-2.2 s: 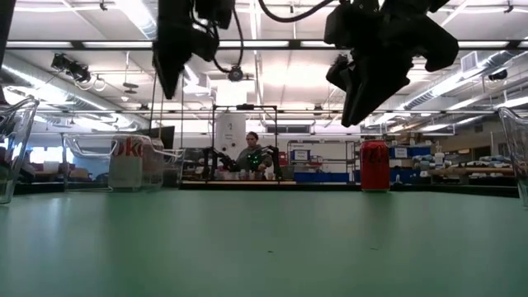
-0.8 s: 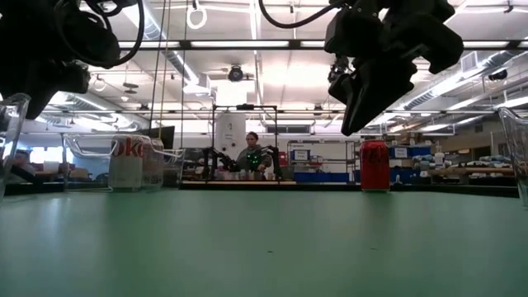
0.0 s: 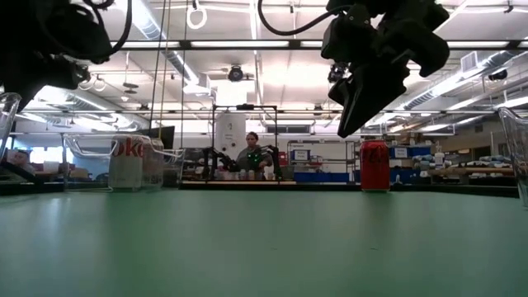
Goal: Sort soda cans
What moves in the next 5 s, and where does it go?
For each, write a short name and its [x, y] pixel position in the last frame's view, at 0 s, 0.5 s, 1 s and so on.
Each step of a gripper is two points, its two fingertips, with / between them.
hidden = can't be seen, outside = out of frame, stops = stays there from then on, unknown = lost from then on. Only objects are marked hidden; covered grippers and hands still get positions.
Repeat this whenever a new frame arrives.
clear plastic bin: [0, 150] [0, 150] [23, 144] [47, 138] [85, 135] [173, 145] [246, 158] [246, 162] stops
red Coca-Cola can: hidden hidden hidden [7, 87] [94, 107] [212, 135] [273, 151] [270, 156] [265, 159] stops
robot's left gripper: [12, 112]/outside [7, 129]/outside [71, 137]/[70, 137] [132, 126]/[132, 126] [197, 107]/[197, 107] [247, 128]/[247, 128] [266, 143]/[266, 143] [271, 155]/[271, 155] [270, 149]/[270, 149] [270, 148]/[271, 150] [274, 134]/[276, 137]
robot's right gripper: [348, 131]/[344, 133] [348, 131]/[344, 133] [353, 134]/[348, 136] [357, 121]/[352, 124] [369, 107]/[364, 109] [373, 115]/[369, 116] [367, 118]/[364, 120] [366, 119]/[364, 121] [361, 118]/[358, 120] [358, 118]/[355, 119] [351, 113]/[348, 116]

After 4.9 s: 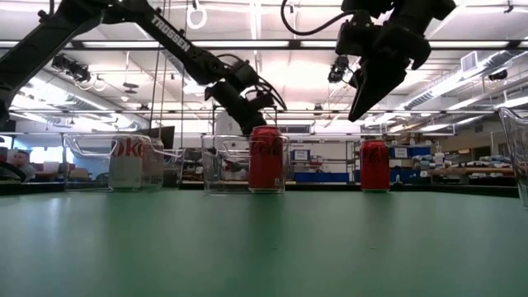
red Coca-Cola can: [375, 166] [375, 166] [375, 166] [374, 165] [370, 160] [366, 155] [339, 128] [292, 83] [270, 122] hidden hidden
robot's left gripper: [272, 143]/[273, 146] [272, 108]/[273, 107] [280, 100]/[279, 98] [291, 83]/[290, 80] [291, 84]/[289, 80] [288, 67]/[287, 65] [285, 54]/[285, 54] [253, 45]/[253, 45] [230, 59]/[230, 59] [227, 72]/[227, 71] [227, 74]/[227, 74]
robot's right gripper: [355, 117]/[352, 119] [342, 103]/[339, 105] [355, 104]/[357, 106] [363, 127]/[373, 128] [364, 150]/[377, 148] [364, 152]/[373, 153] [341, 110]/[348, 115] [290, 62]/[297, 71] [265, 103]/[274, 108] [265, 138]/[273, 142] [264, 137]/[272, 141]

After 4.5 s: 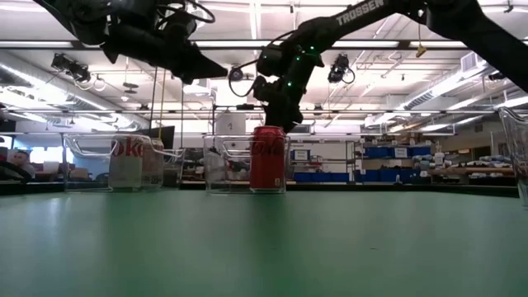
clear plastic bin: [521, 155] [521, 155] [521, 155] [521, 155] [521, 155] [521, 156] [519, 157] [511, 159] [493, 160] [470, 158] [455, 157]
green Sprite can: hidden hidden hidden hidden hidden hidden hidden hidden [502, 143] [449, 150] [415, 155]
green Sprite can: hidden hidden hidden hidden hidden hidden hidden hidden hidden [495, 139] [459, 146]
robot's left gripper: [227, 73]/[227, 73] [227, 74]/[227, 74] [226, 77]/[226, 77] [184, 108]/[184, 108] [202, 95]/[202, 95] stops
robot's right gripper: [266, 138]/[273, 142] [264, 137]/[272, 141] [266, 133]/[272, 136] [290, 89]/[291, 93] [360, 72]/[360, 72] [477, 79]/[477, 80] outside [481, 132]/[481, 132] [434, 137]/[434, 137] [384, 138]/[384, 138] [365, 100]/[365, 100]

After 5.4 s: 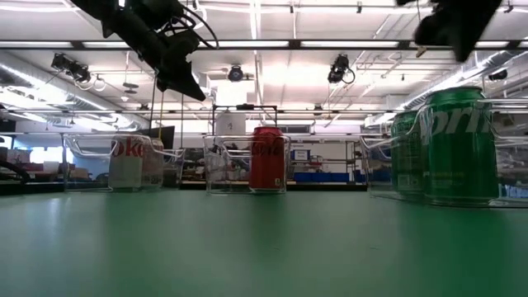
clear plastic bin: [455, 157] [455, 157] [426, 160] [389, 163] [373, 164] [360, 165] [359, 165] [347, 163] [341, 164] stops
green Sprite can: [415, 155] [415, 155] [391, 157] [361, 160] [346, 162] [334, 163] [332, 163] [324, 163] hidden hidden hidden
green Sprite can: [459, 146] [459, 146] [428, 150] [389, 155] [369, 157] [352, 159] [350, 159] [328, 158] [318, 160] stops
silver Diet Coke can: [126, 163] [126, 163] [126, 163] [126, 163] [126, 163] [126, 163] [126, 163] [126, 163] [126, 163] [133, 162] [140, 162]
robot's left gripper: [203, 99]/[203, 99] [203, 99]/[203, 99] [203, 99]/[203, 99] [201, 101]/[201, 101] [199, 103]/[199, 103] [198, 104]/[198, 104] [199, 104]/[199, 104] [199, 104]/[199, 104] [178, 118]/[178, 118] [163, 153]/[163, 153] [181, 153]/[181, 153]
robot's right gripper: [464, 59]/[464, 59] outside outside [443, 151]/[443, 151] [379, 150]/[379, 150] [392, 119]/[392, 119] [422, 143]/[422, 143] [397, 136]/[397, 136] [395, 133]/[395, 133] stops

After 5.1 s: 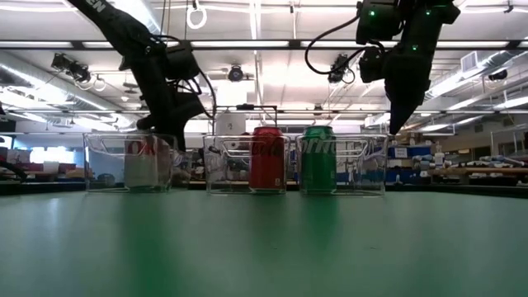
silver Diet Coke can: [141, 162] [143, 162] [145, 162] [145, 162] [145, 162] [145, 162] [148, 162] [155, 163] [157, 165] [159, 168] [160, 170]
robot's left gripper: [183, 152]/[183, 152] [179, 150]/[179, 150] [188, 152]/[188, 152] [165, 116]/[165, 116] [132, 124]/[132, 124] [129, 137]/[129, 137] [112, 141]/[112, 141] [153, 131]/[153, 131] [169, 127]/[169, 127] [181, 129]/[181, 129] [181, 128]/[184, 129]

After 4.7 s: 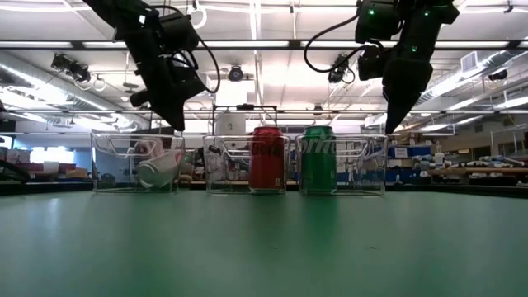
silver Diet Coke can: [160, 169] [160, 170] [160, 172] [158, 173] [155, 174] [152, 173] [153, 173] [151, 173] [150, 170] [143, 166] [136, 162]
robot's left gripper: [180, 130]/[182, 130] [177, 131]/[178, 131] [194, 147]/[194, 147] [177, 166]/[177, 166] [174, 167]/[174, 167] [170, 167]/[170, 167] [173, 167]/[173, 167] [171, 167]/[171, 167] [166, 162]/[166, 162] [170, 130]/[170, 130] [148, 125]/[148, 125]
robot's right gripper: [389, 132]/[389, 132] [386, 132]/[386, 132] [381, 129]/[381, 129] [382, 128]/[382, 128] [365, 120]/[365, 120] [234, 72]/[234, 72] [172, 106]/[172, 106] [152, 144]/[152, 144] [157, 149]/[157, 149] [163, 150]/[163, 150] [163, 150]/[163, 150]

